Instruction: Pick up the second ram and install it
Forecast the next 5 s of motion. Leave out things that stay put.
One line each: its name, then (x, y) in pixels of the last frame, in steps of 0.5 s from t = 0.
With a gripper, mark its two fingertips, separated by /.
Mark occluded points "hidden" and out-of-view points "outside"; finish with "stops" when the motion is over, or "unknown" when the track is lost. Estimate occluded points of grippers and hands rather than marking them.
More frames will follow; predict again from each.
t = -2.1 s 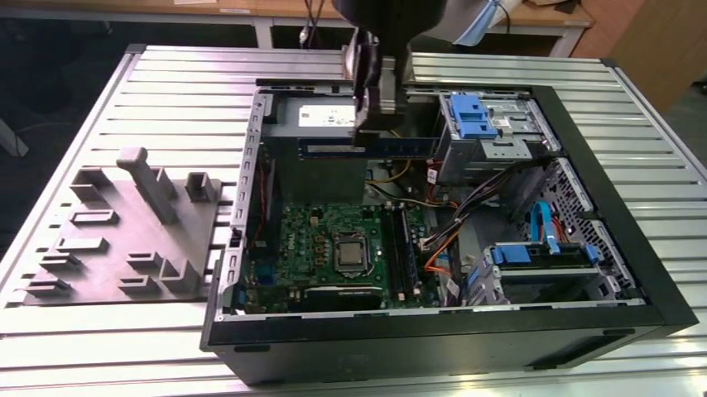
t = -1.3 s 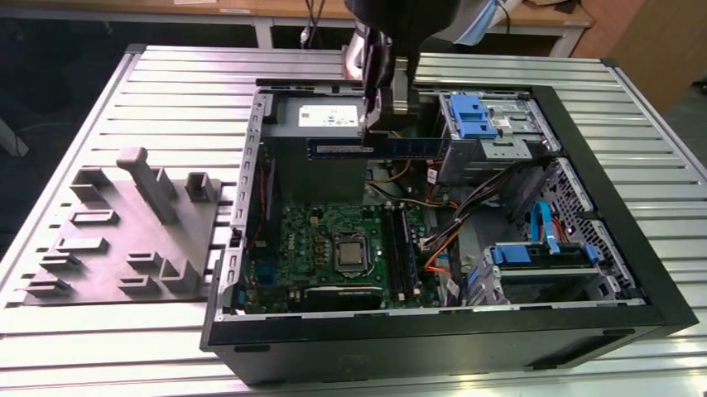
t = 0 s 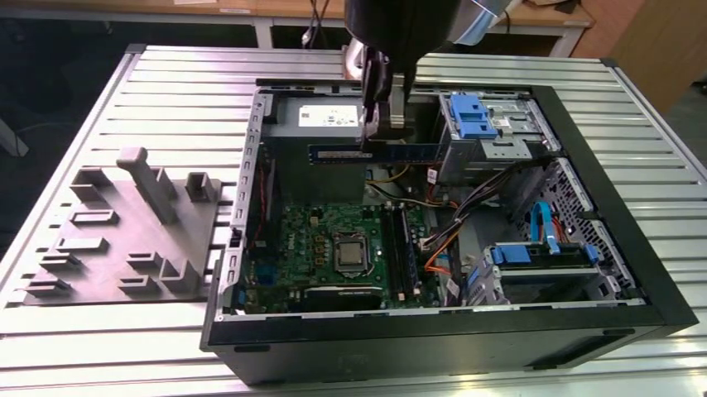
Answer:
blue RAM stick: (374, 154) (374, 157) (373, 159) (372, 161) (371, 165) (369, 170) (367, 173) (365, 177) (363, 183) (362, 189) (361, 195)
gripper: (371, 155)/(371, 156) (371, 158)/(371, 159) (371, 160)/(371, 161) (370, 162)/(370, 163) (368, 166)/(369, 167) (367, 171)/(367, 172) (363, 173)/(363, 174) (362, 179)/(362, 180) (362, 184)/(362, 185) (361, 191)/(361, 192) (360, 196)/(360, 197)

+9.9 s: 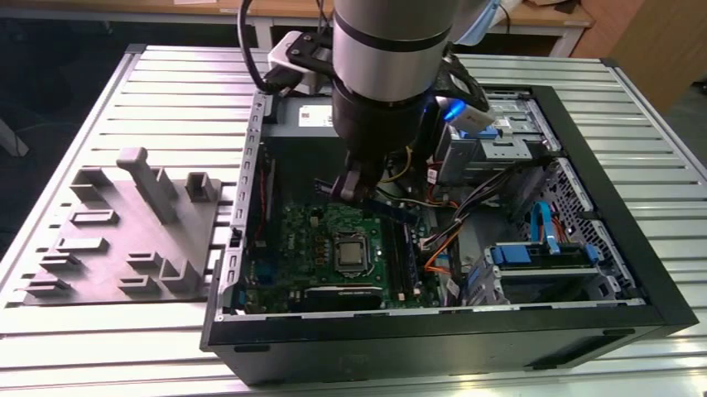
blue RAM stick: (366, 203) (368, 204) (370, 205) (373, 206) (375, 208) (375, 209) stops
gripper: (364, 203)/(364, 204) (366, 203)/(365, 204) (367, 204)/(367, 204) (369, 204)/(368, 205) (370, 204)/(369, 205) (371, 205)/(370, 206) (372, 206)/(371, 207) (374, 207)/(373, 208) stops

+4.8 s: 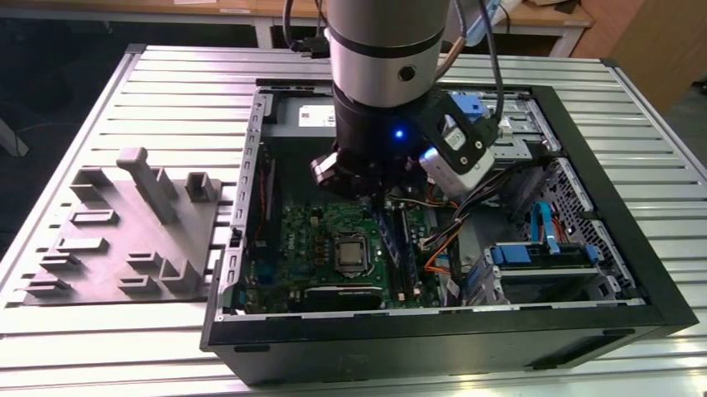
blue RAM stick: (378, 213) (379, 214) (379, 215) (379, 216) (380, 217) (380, 219) (380, 219) (379, 222) (379, 225) (381, 227) (387, 229)
gripper: (376, 210)/(375, 210) (377, 211)/(376, 212) (378, 213)/(377, 213) (379, 214)/(378, 214) (379, 214)/(377, 214) (378, 215)/(377, 215) (378, 215)/(377, 215) (378, 217)/(377, 217) (378, 220)/(377, 220) (380, 222)/(379, 222) (386, 223)/(384, 223)

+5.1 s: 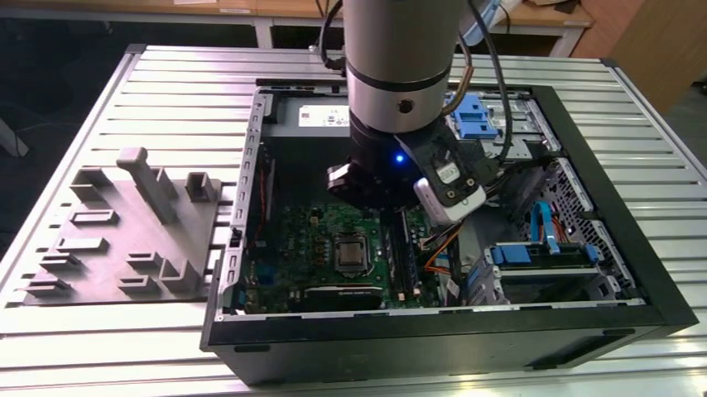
blue RAM stick: (388, 229) (395, 230) (399, 233) (399, 235) (400, 236) (402, 238) (400, 240) stops
gripper: (387, 223)/(386, 223) (395, 224)/(393, 224) (397, 226)/(396, 226) (397, 228)/(396, 228) (397, 228)/(396, 228) (400, 229)/(398, 230) (399, 233)/(398, 233) stops

